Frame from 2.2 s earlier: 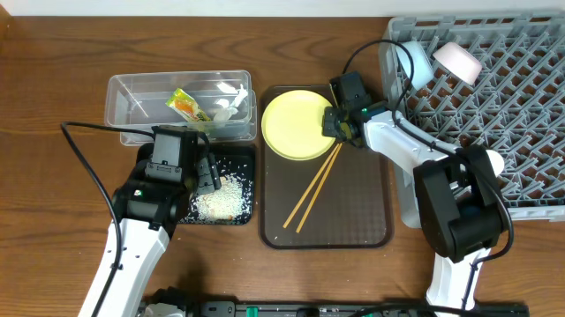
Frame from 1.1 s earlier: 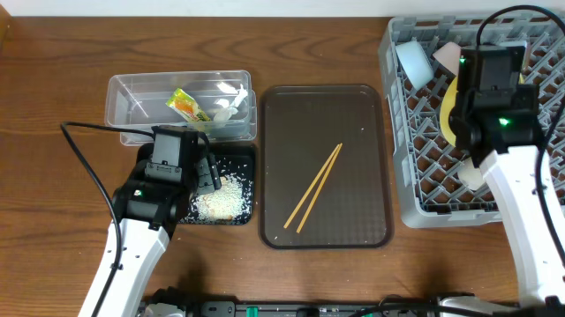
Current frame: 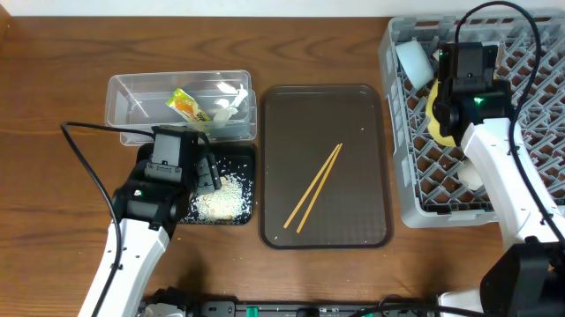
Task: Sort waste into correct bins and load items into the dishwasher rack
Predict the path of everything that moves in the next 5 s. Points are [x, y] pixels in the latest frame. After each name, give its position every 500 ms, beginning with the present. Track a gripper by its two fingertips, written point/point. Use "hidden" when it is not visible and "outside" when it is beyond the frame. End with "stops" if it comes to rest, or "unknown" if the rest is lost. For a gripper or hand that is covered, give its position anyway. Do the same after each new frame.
yellow plate: [461, 109] [450, 114] stops
wooden chopstick: [320, 188] [320, 188] [320, 188] [320, 188] [320, 188] [321, 188] [333, 193] [336, 195] [336, 196] [344, 190] [361, 177]
robot's left gripper: [171, 173]/[209, 167] [189, 166]/[228, 166] [259, 179]/[290, 194] [279, 191]/[295, 199] [283, 199]/[286, 200] [294, 205]/[296, 206] [310, 210]/[311, 210] [222, 157]/[237, 155] [193, 159]/[211, 154] stops
robot's right gripper: [494, 93]/[498, 93] [448, 100]/[499, 108] [432, 142]/[483, 150] [423, 137]/[468, 144] [421, 137]/[464, 143] [421, 131]/[462, 137] [405, 138]/[443, 141] [352, 166]/[384, 165] [330, 188]/[353, 191] [340, 195]/[341, 195] [365, 157]/[365, 157]

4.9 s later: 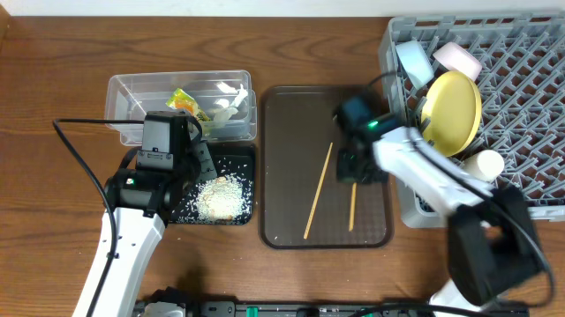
wooden chopstick: [355, 182] [388, 155] [414, 134] hidden hidden hidden hidden hidden hidden hidden hidden
wooden chopstick: [318, 190] [318, 190] [318, 190] [318, 190] [318, 190] [335, 182] [391, 132] [428, 135] [417, 159] stops
robot's left gripper: [193, 159]/[211, 154] [193, 159]/[211, 154] [193, 160]/[211, 155] [192, 160]/[211, 155] [192, 160]/[211, 155] [192, 160]/[211, 156] [192, 161]/[211, 156] [186, 163]/[218, 155] [180, 160]/[220, 154] [166, 176]/[210, 174] [153, 194]/[202, 194]
robot's right gripper: [355, 179]/[355, 179] [418, 124]/[418, 124] [412, 130]/[423, 128] [361, 122]/[376, 119] [314, 181]/[330, 178] [327, 188]/[327, 188] [411, 113]/[411, 113] [425, 124]/[431, 123] [422, 98]/[437, 98] [431, 119]/[452, 120] [417, 192]/[467, 192]

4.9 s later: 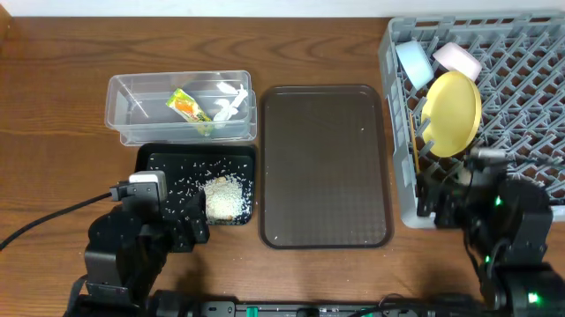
robot's left gripper: [153, 194]/[202, 194] [153, 194]/[202, 194] [153, 194]/[202, 194] [153, 194]/[203, 194] [153, 194]/[203, 194] [153, 194]/[203, 194] [153, 194]/[203, 194] [148, 195]/[198, 193] [143, 190]/[189, 184] [151, 182]/[195, 178] [151, 182]/[196, 178]
robot's right gripper: [419, 176]/[469, 176] [414, 221]/[462, 223] [423, 191]/[475, 187] [419, 176]/[472, 171] [410, 183]/[459, 177] stops

